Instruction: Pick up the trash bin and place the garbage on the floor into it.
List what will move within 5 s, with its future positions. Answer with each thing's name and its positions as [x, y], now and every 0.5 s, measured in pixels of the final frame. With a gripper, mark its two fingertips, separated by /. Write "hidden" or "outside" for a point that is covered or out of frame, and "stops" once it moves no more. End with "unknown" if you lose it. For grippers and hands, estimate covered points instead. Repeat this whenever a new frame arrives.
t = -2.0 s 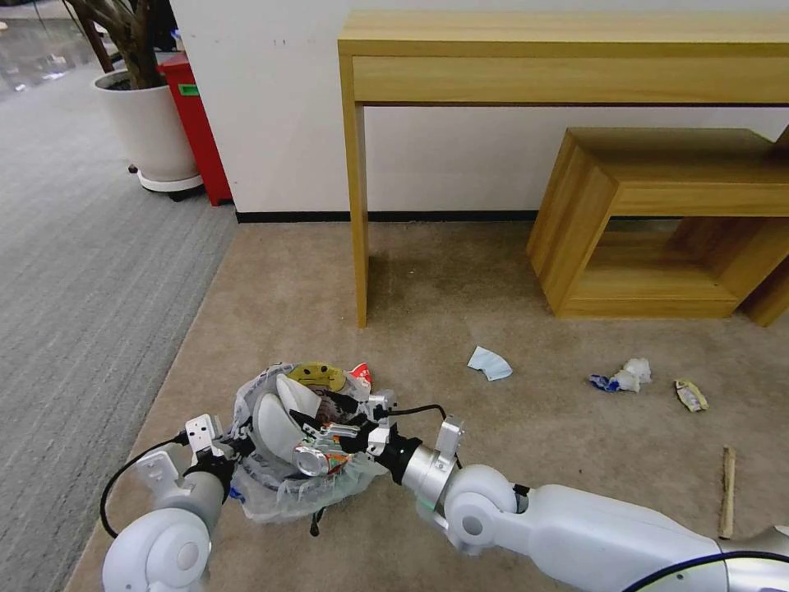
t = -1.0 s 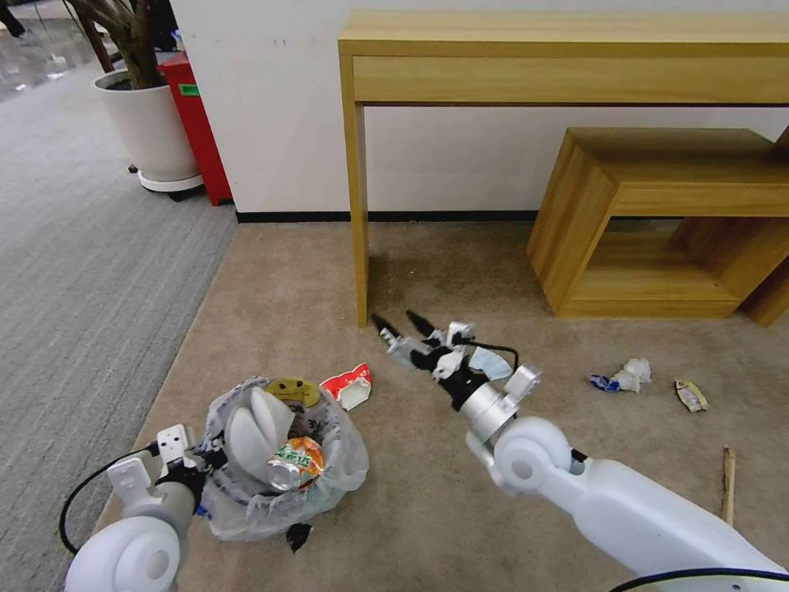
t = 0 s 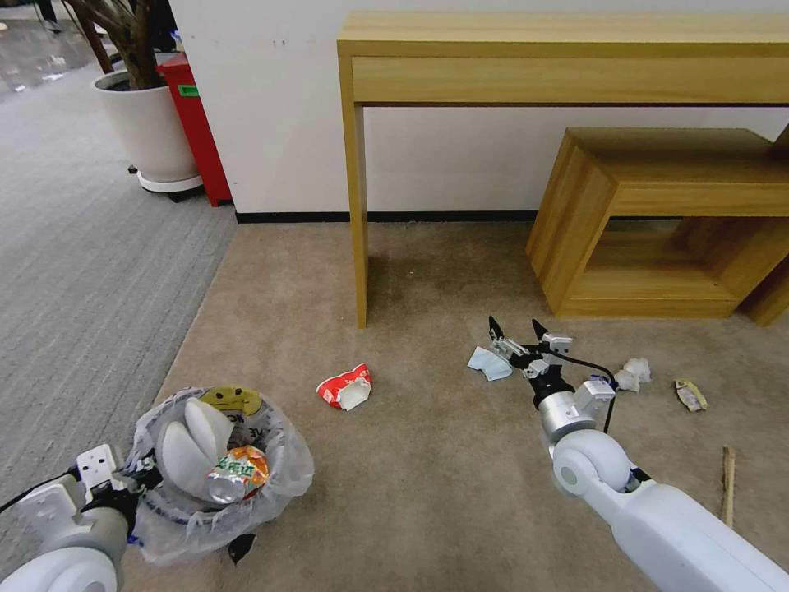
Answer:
trash bin with plastic liner: [222, 475] [212, 476] [206, 467] [203, 466] [211, 465] [225, 463] [231, 464] [233, 463] [236, 460] [241, 457] [247, 456]
crushed red paper cup: [345, 387] [345, 387] [345, 388] [345, 393] [343, 409] stops
light blue face mask: [489, 364] [489, 364] [489, 364] [490, 369] [494, 384] hidden [494, 384] stops
orange soda can: [237, 475] [227, 476] [221, 466] [218, 466] [226, 465] [239, 464] [244, 466] [246, 465] [249, 463] [254, 462] [259, 461]
robot's left gripper: [149, 457]/[150, 456] [141, 456]/[142, 455] [133, 448]/[134, 448] [132, 447]/[133, 447] [140, 447]/[141, 447] [151, 446]/[152, 445] [166, 446]/[167, 445] [162, 443]/[163, 443] [168, 439]/[169, 439] [174, 439]/[175, 439] [179, 437]/[180, 437]
robot's right gripper: [536, 323]/[492, 320] [540, 327]/[496, 325] [535, 327]/[491, 326] [530, 330]/[487, 329] [517, 331]/[474, 331] [496, 340]/[456, 335] [421, 393]/[384, 378] [372, 419]/[336, 404] [366, 424]/[330, 409] [387, 418]/[351, 404] [379, 416]/[343, 405]

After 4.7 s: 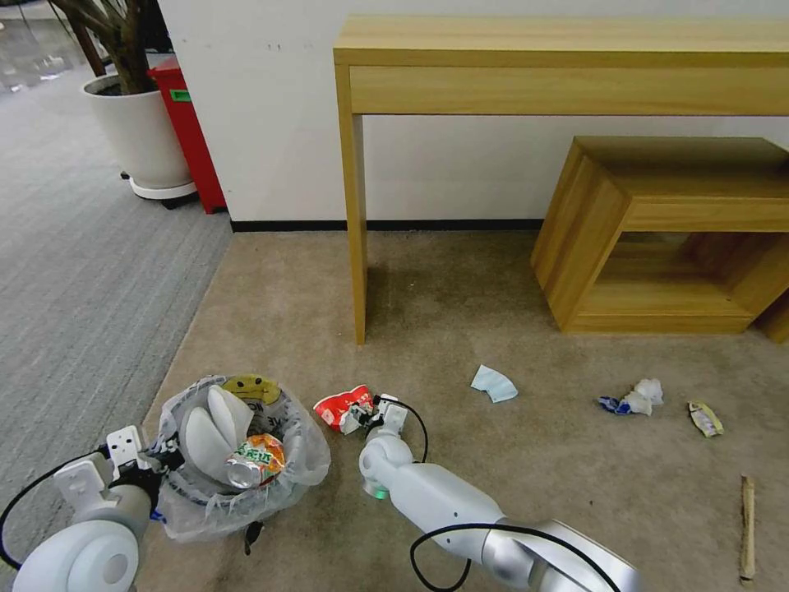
trash bin with plastic liner: [243, 456] [249, 456] [254, 455] [257, 454] [261, 454] [264, 453] [264, 452] [262, 454] [262, 452] [263, 447] [263, 441]
crushed red paper cup: [344, 409] [345, 409] [346, 408] [348, 407] [350, 406] [352, 406] [353, 404] [371, 397] [362, 369] [325, 329] [299, 347]
orange soda can: [255, 461] [261, 461] [266, 460] [269, 459] [272, 459] [275, 458] [275, 458] [273, 459] [273, 457] stops
robot's left gripper: [176, 437]/[177, 436] [184, 437]/[185, 436] [189, 436]/[190, 435] [191, 435]/[191, 434] [194, 434]/[195, 434] [198, 434]/[199, 434] [198, 433]/[199, 433] [194, 433]/[195, 433] [196, 437]/[196, 437] [198, 429]/[199, 429] [196, 417]/[196, 416]
robot's right gripper: [393, 415]/[358, 402] [372, 424]/[335, 413] [374, 424]/[344, 417] [371, 418]/[345, 412] [385, 415]/[348, 406] [384, 412]/[353, 406] [367, 411]/[357, 409] [375, 406]/[375, 406] [403, 358]/[403, 358] [366, 299]/[365, 299] [306, 379]/[306, 379]

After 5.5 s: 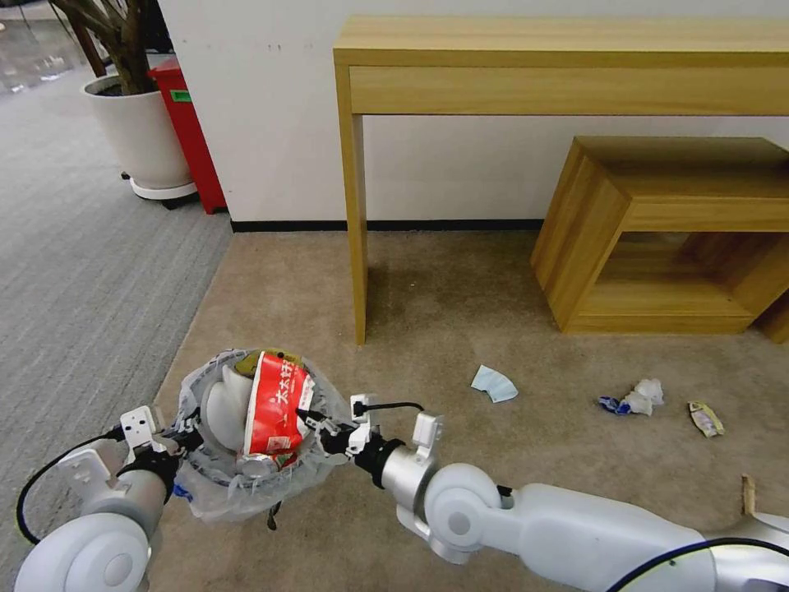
trash bin with plastic liner: [263, 434] [262, 437] [263, 439] [265, 441] [266, 445] [270, 451] [270, 452] [266, 451] [263, 451] [259, 450] [238, 451]
crushed red paper cup: [279, 405] [272, 417] [275, 421] [277, 422] [275, 427] [278, 436] [277, 437] [273, 435] [271, 435] [267, 434] [246, 433]
light blue face mask: [494, 384] [494, 384] [494, 384] [494, 384] [494, 384] [494, 384] [494, 384] [479, 380] [440, 375] [391, 372] [371, 372]
orange soda can: [268, 454] [258, 460] [259, 462] [261, 463] [258, 467] [259, 474] [258, 475] [253, 473] [251, 473] [247, 472] [227, 470]
robot's left gripper: [198, 412]/[199, 412] [200, 412]/[201, 412] [203, 415]/[204, 415] [203, 418]/[204, 418] [204, 422]/[204, 422] [202, 425]/[203, 425] [207, 426]/[207, 426] [202, 425]/[203, 425] [201, 425]/[201, 425] [198, 427]/[199, 426] [169, 429]/[170, 428]
robot's right gripper: [300, 412]/[300, 412] [287, 426]/[287, 426] [304, 423]/[288, 424] [317, 404]/[276, 408] [324, 362]/[278, 359] [455, 309]/[416, 293] [523, 314]/[479, 301] [554, 306]/[509, 295] [552, 306]/[507, 297] [544, 307]/[499, 299] [541, 308]/[496, 301]

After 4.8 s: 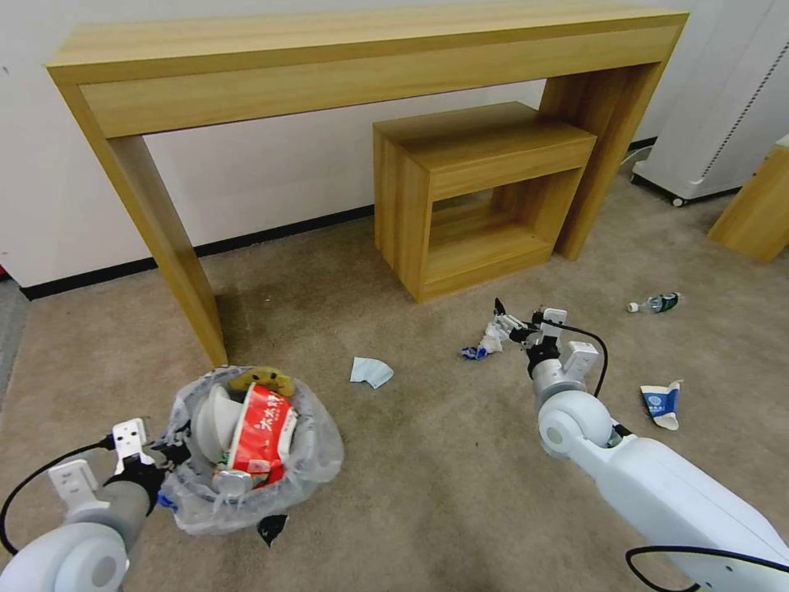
trash bin with plastic liner: [254, 449] [220, 454] [214, 455] [217, 454] [219, 454] [221, 455] [225, 455] [231, 455] [231, 456] [235, 453] [239, 452]
crushed red paper cup: [261, 432] [229, 434] [221, 434] [225, 433] [228, 434] [229, 435] [233, 436] [239, 437] [241, 437] [244, 433] [247, 432]
light blue face mask: [371, 372] [371, 372] [371, 377] [369, 397] [369, 406] [369, 412] [369, 424] stops
orange soda can: [242, 469] [211, 471] [204, 471] [208, 471] [210, 472] [212, 473] [216, 473] [222, 473] [224, 473] [226, 470] [229, 470]
robot's left gripper: [188, 425]/[189, 425] [151, 433]/[152, 432] [144, 433]/[145, 433] [149, 433]/[150, 432] [153, 433]/[153, 433] [154, 434]/[155, 433] [160, 433]/[161, 433] [166, 435]/[167, 435] [167, 434]/[168, 434] [170, 430]/[171, 429] [173, 428]/[174, 428]
robot's right gripper: [543, 307]/[498, 300] [539, 308]/[494, 302] [534, 315]/[489, 310] [528, 315]/[484, 310] [516, 314]/[472, 309] [513, 315]/[469, 311] [492, 321]/[453, 314] [453, 386]/[424, 367] [420, 433]/[393, 411] [399, 439]/[372, 418] [399, 439]/[372, 419]

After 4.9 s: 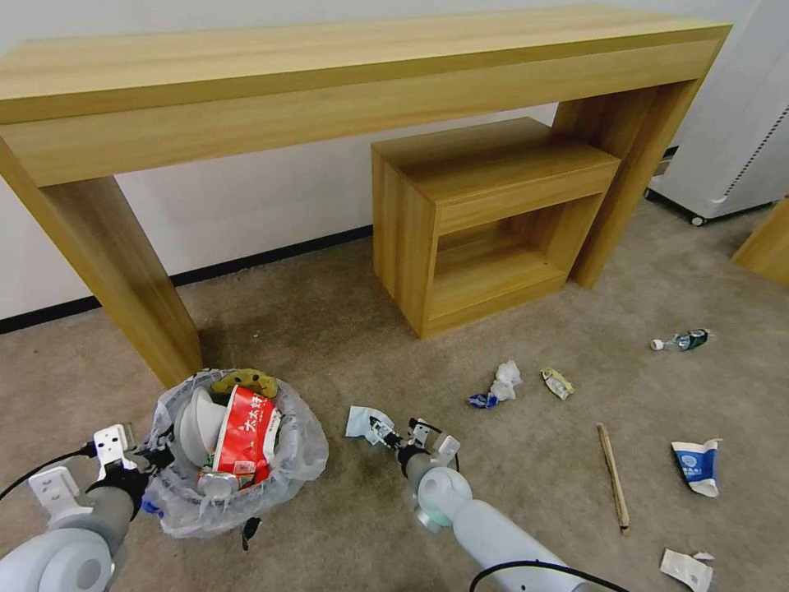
trash bin with plastic liner: [238, 453] [242, 450] [250, 445] [253, 445] [247, 446] [250, 443] [253, 439] [256, 434] [258, 431] [259, 437] [261, 437]
crushed red paper cup: [247, 433] [250, 430] [258, 427] [260, 427] [254, 428] [258, 425] [262, 422] [265, 418] stops
light blue face mask: [369, 424] [369, 424] [369, 424] [369, 424] [377, 393] [337, 380] [297, 367] [265, 389] [247, 414] [240, 421] [244, 412]
orange soda can: [228, 470] [233, 469] [239, 465] [242, 466] [237, 467] [240, 464] [243, 460] [247, 456] stops
robot's left gripper: [172, 429]/[173, 429] [177, 428]/[178, 428] [184, 423]/[185, 423] [186, 423]/[187, 423] [181, 425]/[182, 425] [184, 425]/[184, 425] [187, 419]/[188, 418] [192, 410]/[193, 410] [194, 408]/[195, 408] stops
robot's right gripper: [399, 438]/[372, 418] [389, 431]/[370, 419] [380, 430]/[364, 421] [374, 430]/[373, 429] [377, 389]/[376, 389] [391, 320]/[391, 320] [324, 351]/[323, 352] [271, 393]/[271, 393] [234, 435]/[233, 435] [226, 432]/[226, 432] [231, 418]/[213, 431]

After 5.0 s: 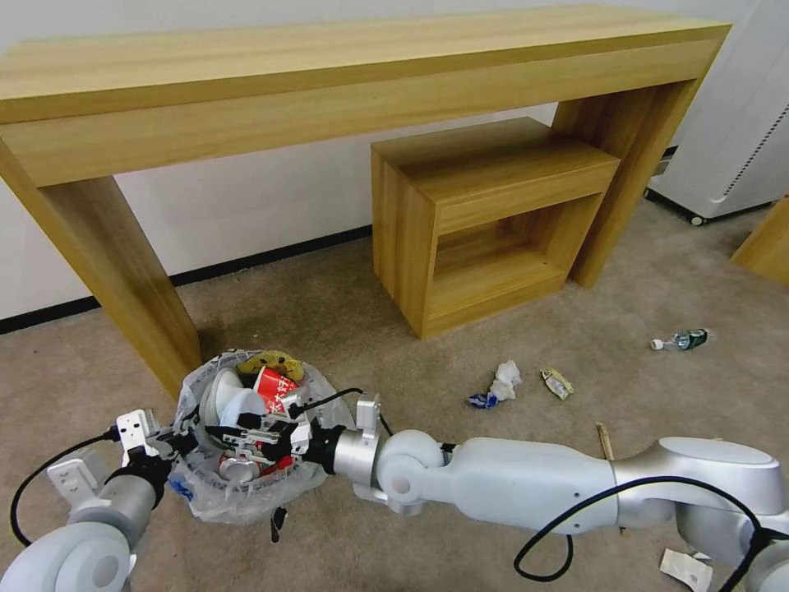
light blue face mask: [244, 412] [270, 397] [273, 413] [276, 418] [279, 414] [279, 418] [277, 421] [277, 422] [276, 421] [280, 422] [285, 423]
robot's right gripper: [231, 418]/[213, 431] [261, 397]/[225, 422] [260, 426]/[219, 448] [276, 421]/[233, 437] [299, 427]/[253, 440] [304, 420]/[258, 431] [313, 404]/[268, 413] [407, 292]/[367, 286] [519, 281]/[483, 266] [587, 291]/[547, 274] [640, 319]/[591, 300]

